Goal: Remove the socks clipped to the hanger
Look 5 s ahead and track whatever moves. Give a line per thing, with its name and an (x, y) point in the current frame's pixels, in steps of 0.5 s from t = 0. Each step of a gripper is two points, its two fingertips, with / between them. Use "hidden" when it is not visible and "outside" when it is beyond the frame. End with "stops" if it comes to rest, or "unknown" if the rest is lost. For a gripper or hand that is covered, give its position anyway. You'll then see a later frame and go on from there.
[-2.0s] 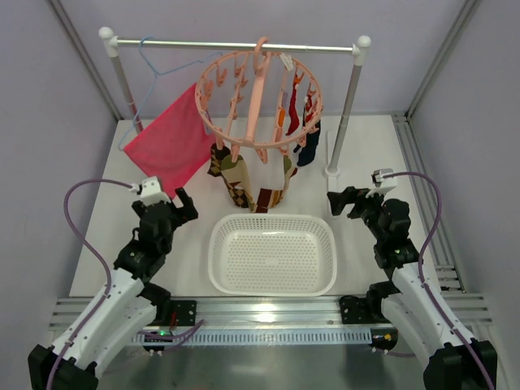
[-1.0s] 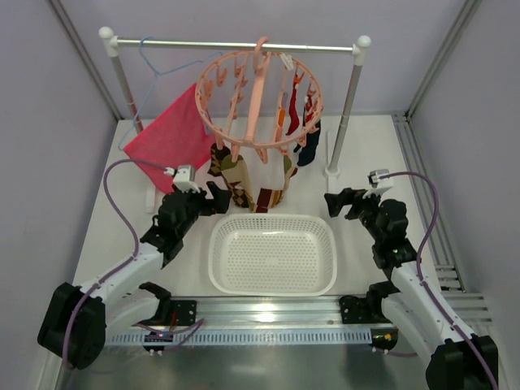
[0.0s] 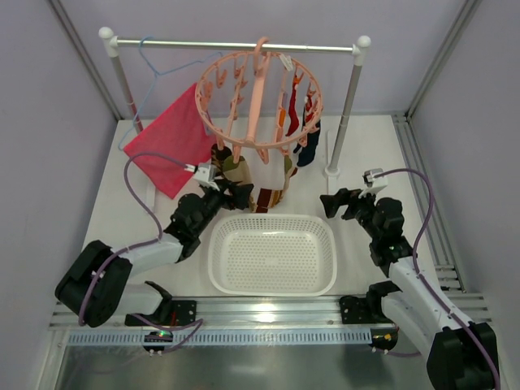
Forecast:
tan striped sock: (241, 183) (241, 183) (240, 183) (243, 184) (248, 186) (248, 189) (248, 192) stops
red sock: (293, 107) (293, 106) (293, 107) (293, 107) (292, 106) (288, 104) stops
robot's left gripper: (233, 179)/(252, 184) (221, 177)/(244, 181) (227, 176)/(247, 181) (240, 173)/(240, 173) (248, 183)/(248, 183) (244, 186)/(244, 186) (246, 188)/(246, 188) (241, 188)/(241, 188) (238, 188)/(238, 188) (240, 190)/(240, 190) (241, 191)/(241, 191)
robot's right gripper: (321, 196)/(345, 191) (319, 197)/(343, 192) (318, 197)/(342, 192) (316, 199)/(339, 193) (299, 198)/(324, 188) (260, 187)/(284, 170) (239, 163)/(271, 151) (235, 162)/(266, 153) (237, 158)/(268, 152) (229, 167)/(258, 160) (224, 163)/(255, 157)

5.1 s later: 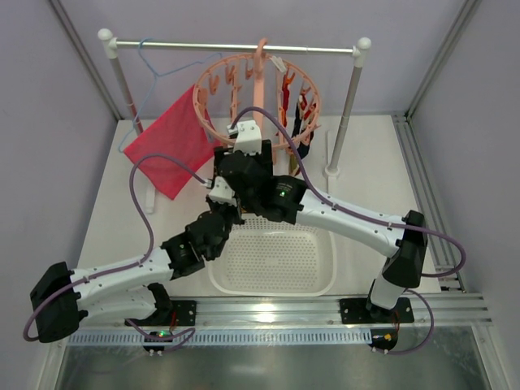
red sock: (285, 104) (289, 105) (295, 102) (298, 108) (282, 102) (291, 106) (300, 109) (288, 101) (294, 104) (294, 108) (289, 107)
navy sock: (302, 130) (309, 135) (309, 130) (315, 138) (300, 125) (309, 132) (316, 140) (306, 129) (311, 132) (312, 136) (308, 130)
robot's left gripper: (241, 191)/(241, 191) (243, 193)/(243, 193) (244, 194)/(244, 194) (243, 194)/(244, 194) (240, 196)/(240, 196) (248, 201)/(248, 201) (249, 202)/(249, 202) (249, 201)/(249, 201) (246, 200)/(246, 200) stops
robot's right gripper: (226, 162)/(255, 157) (240, 157)/(255, 155) (248, 155)/(253, 155) (239, 168)/(265, 164) (246, 170)/(270, 163) (239, 173)/(260, 164) (239, 167)/(262, 160) (233, 161)/(260, 155) (241, 158)/(271, 156) (242, 154)/(270, 153) (247, 150)/(276, 150)

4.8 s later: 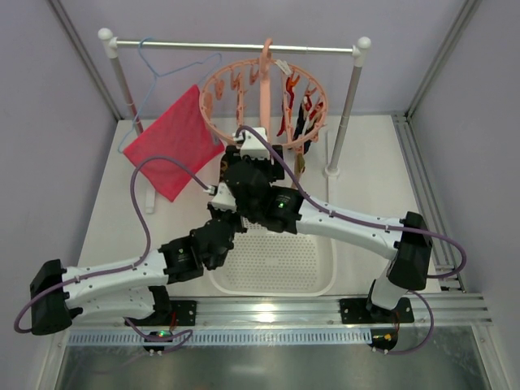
tan striped sock: hidden hidden hidden hidden hidden hidden hidden hidden (239, 206) (239, 210) (263, 247)
brown argyle sock: (232, 177) (232, 177) (230, 177) (234, 180) (236, 181) (236, 181) (236, 183) (235, 182) (239, 178) (242, 180) (242, 181)
red sock: (287, 106) (293, 109) (286, 103) (288, 102) (281, 96) (283, 96) (275, 99) (300, 102) (293, 100) (304, 105) (296, 98)
navy sock: (305, 126) (314, 140) (302, 129) (309, 133) (302, 121) (305, 126) (294, 125) (320, 131) (310, 125) (320, 132) (310, 128)
robot's left gripper: (243, 200)/(243, 200) (243, 197)/(243, 197) (247, 200)/(247, 200) (251, 204)/(251, 204) (252, 206)/(253, 206) (257, 213)/(257, 213) (254, 214)/(254, 214) (244, 215)/(245, 215) (233, 209)/(233, 209) (237, 200)/(238, 200) (266, 231)/(267, 231)
robot's right gripper: (247, 152)/(275, 151) (244, 151)/(275, 150) (237, 157)/(269, 153) (246, 155)/(278, 153) (251, 155)/(279, 154) (248, 158)/(273, 157) (255, 160)/(262, 159) (244, 161)/(269, 161) (249, 178)/(279, 174) (284, 186)/(314, 185) (314, 188)/(343, 192)

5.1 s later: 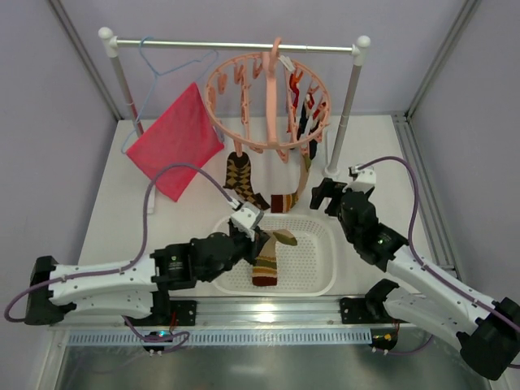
tan striped sock: (268, 254) (260, 252) stops
brown argyle sock: (242, 181) (244, 182) (244, 182) (244, 182) (245, 182) (247, 181) (252, 190) (264, 201) (271, 204) stops
tan striped sock: (296, 189) (297, 188) (297, 188) (297, 188) (297, 188) (297, 188) (297, 188) (306, 180) hidden (323, 170) (322, 171)
red sock: (294, 97) (297, 101) (298, 100) (298, 102) (296, 103) (296, 103) (293, 102) (290, 97) (260, 109) (267, 108) (283, 108)
navy sock: (308, 127) (316, 127) (312, 127) (314, 129) (312, 129) (314, 130) (309, 130) (312, 118) (285, 121) (291, 118) (310, 115)
robot's left gripper: (270, 233)/(270, 233) (254, 241)/(257, 243) (227, 230)/(254, 239) (199, 198)/(224, 196) (218, 179)/(240, 184) (241, 176)/(242, 176) (254, 188)/(254, 189) (265, 215)/(265, 215) (269, 213)/(269, 213) (272, 216)/(273, 216) (275, 219)/(275, 219)
robot's right gripper: (314, 189)/(342, 193) (316, 189)/(344, 193) (314, 189)/(342, 193) (316, 190)/(344, 194) (315, 189)/(343, 193) (314, 189)/(342, 193) (305, 192)/(332, 192) (292, 183)/(322, 180) (269, 168)/(304, 162) (273, 166)/(309, 162) (265, 165)/(301, 161)

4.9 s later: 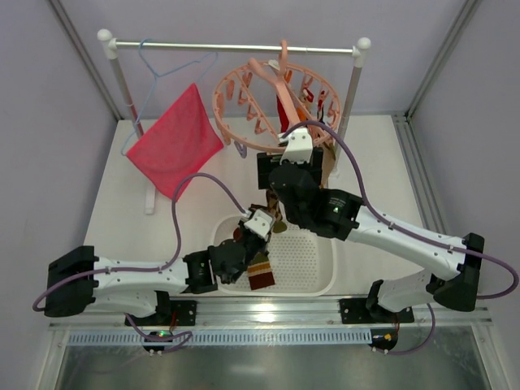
brown argyle sock: (273, 205) (271, 206) (271, 206) (272, 206) (269, 213) (259, 217) (252, 228) (279, 249) (280, 251) (268, 256) (268, 258)
red sock: (283, 108) (283, 107) (267, 104) (277, 105) (275, 103) (264, 108) (259, 110) (265, 108) (272, 107) (276, 107) (279, 108)
navy sock: (312, 115) (304, 115) (290, 118) (297, 119) (296, 116) (287, 117) (284, 119) (289, 118) (294, 119) (297, 119) (298, 121)
robot's left gripper: (274, 219)/(275, 219) (275, 219)/(275, 219) (276, 221)/(276, 221) (277, 222)/(277, 222) (276, 222)/(276, 222) (259, 225)/(260, 225) (249, 223)/(249, 223) (282, 246)/(282, 246) (281, 250)/(281, 251) (257, 238)/(278, 256) (229, 222)/(257, 232)
robot's right gripper: (267, 164)/(302, 160) (258, 165)/(294, 161) (258, 162)/(292, 158) (273, 158)/(280, 157) (265, 159)/(287, 156) (267, 164)/(302, 160) (306, 176)/(340, 178) (324, 191)/(354, 196) (330, 190)/(359, 197) (330, 191)/(359, 198) (335, 190)/(363, 199)

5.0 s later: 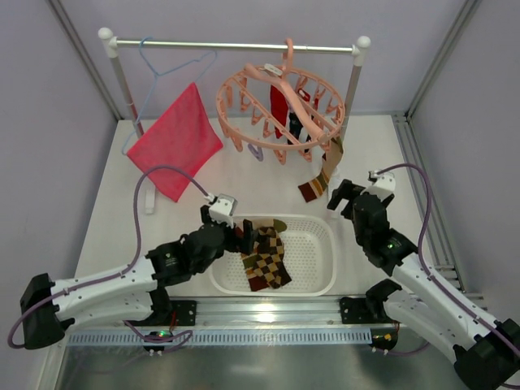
tan striped sock: (325, 171) (326, 171) (327, 170) (326, 168) (325, 167) (324, 171) (323, 178) (319, 180) (311, 179) (302, 179) (305, 190)
red sock: (279, 108) (279, 108) (278, 108) (277, 106) (279, 98) (281, 100) (287, 109) (288, 112) (286, 111) (286, 110) (307, 116)
navy sock: (298, 121) (298, 121) (298, 121) (297, 119) (299, 113) (298, 116) (308, 124) (314, 126) (314, 123) (313, 121) (320, 131)
robot's left gripper: (230, 220)/(257, 230) (287, 203)/(312, 218) (324, 191)/(349, 206) (319, 173)/(347, 181) (319, 168)/(338, 173) (324, 174)/(324, 174) (333, 192)/(346, 196) (311, 174)/(339, 179) (306, 160)/(333, 161) (310, 161)/(311, 161) (312, 175)/(313, 175)
robot's right gripper: (336, 191)/(364, 199) (344, 193)/(369, 204) (348, 187)/(371, 197) (351, 187)/(374, 194) (355, 188)/(379, 194) (355, 188)/(379, 195) (357, 185)/(381, 193) (358, 187)/(383, 194) (357, 189)/(382, 195) (357, 189)/(382, 195) (353, 189)/(378, 195)

